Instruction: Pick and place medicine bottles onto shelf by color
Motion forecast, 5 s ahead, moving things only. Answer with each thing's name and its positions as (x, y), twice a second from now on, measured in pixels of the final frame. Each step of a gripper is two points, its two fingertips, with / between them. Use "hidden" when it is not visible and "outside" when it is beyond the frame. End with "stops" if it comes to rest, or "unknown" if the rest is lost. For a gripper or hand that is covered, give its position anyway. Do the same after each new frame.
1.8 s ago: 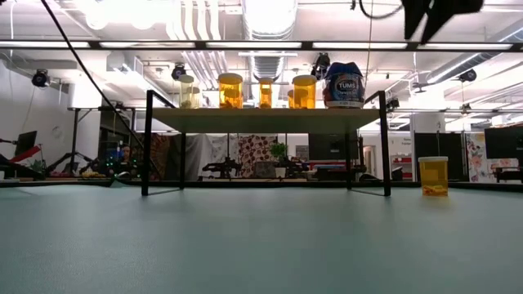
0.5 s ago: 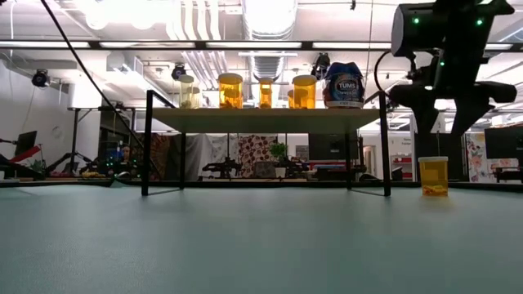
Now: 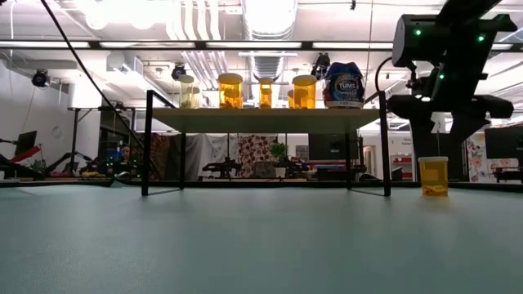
amber pill bottle with white cap: (434, 176) (436, 176) (437, 176) (434, 159) (407, 93) (383, 40) (343, 34) (313, 47) (304, 70) (295, 94) (307, 92)
robot's right gripper: (418, 153)/(447, 152) (420, 163)/(449, 163) (421, 167)/(445, 168) (420, 159)/(442, 159) (400, 90)/(418, 90) (374, 26)/(389, 32) (341, 15)/(352, 24) (296, 33)/(306, 40) (282, 74)/(292, 79) (285, 87)/(295, 91) (294, 84)/(304, 87)

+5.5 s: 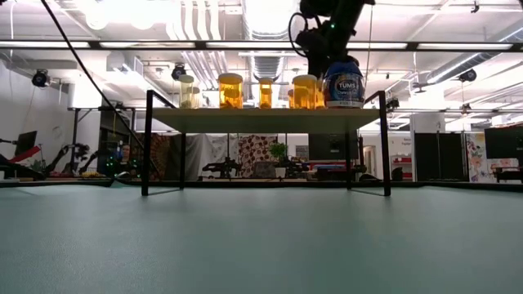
amber pill bottle with white cap: (316, 96) (314, 100) (315, 102) (315, 102) (315, 102) (307, 102) (298, 102) (294, 103) stops
robot's right gripper: (309, 87)/(319, 91) (305, 98)/(317, 102) (302, 85)/(317, 91) (315, 83)/(319, 85) (313, 95)/(313, 95) (304, 97)/(304, 97) (295, 103)/(295, 103) (291, 100)/(291, 100) (292, 95)/(292, 95) (299, 65)/(299, 65) (306, 51)/(306, 51)

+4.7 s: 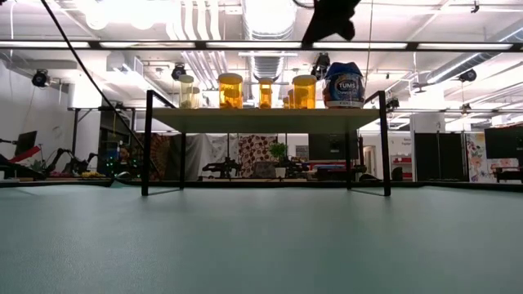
robot's right gripper: (302, 47)/(302, 47) (307, 61)/(307, 61) (304, 69)/(304, 69) (297, 78)/(297, 78) (299, 90)/(299, 90) (294, 80)/(294, 80) (293, 87)/(293, 87) (296, 90)/(296, 90) (294, 90)/(294, 90) (290, 81)/(290, 81) (286, 86)/(286, 86)

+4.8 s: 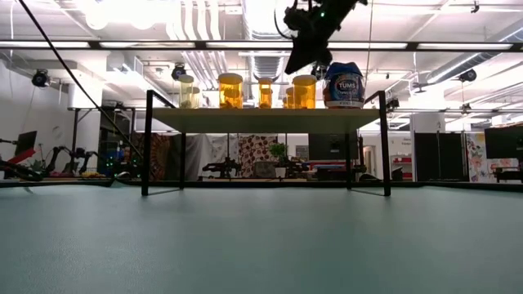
robot's left gripper: outside outside outside outside outside outside outside outside outside outside (111, 19)/(110, 18)
robot's right gripper: (286, 72)/(286, 72) (288, 98)/(288, 98) (289, 94)/(289, 94) (301, 63)/(301, 63) (303, 77)/(303, 77) (305, 82)/(305, 82) (301, 81)/(301, 81) (295, 52)/(295, 52) (307, 16)/(307, 16) (350, 16)/(350, 16) outside

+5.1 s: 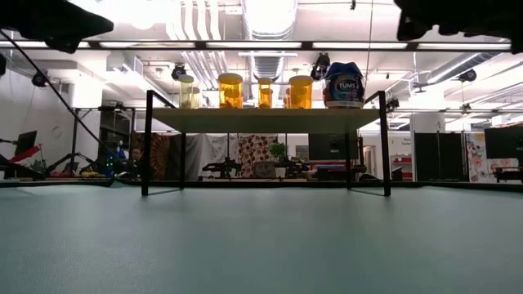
robot's left gripper: (109, 22)/(109, 22) (103, 46)/(103, 46) (101, 59)/(101, 59) (101, 64)/(101, 64) (101, 71)/(101, 71) (101, 78)/(101, 78) (101, 81)/(101, 81) stops
robot's right gripper: outside outside (422, 10)/(422, 10) (414, 28)/(414, 28) (413, 33)/(413, 33) stops

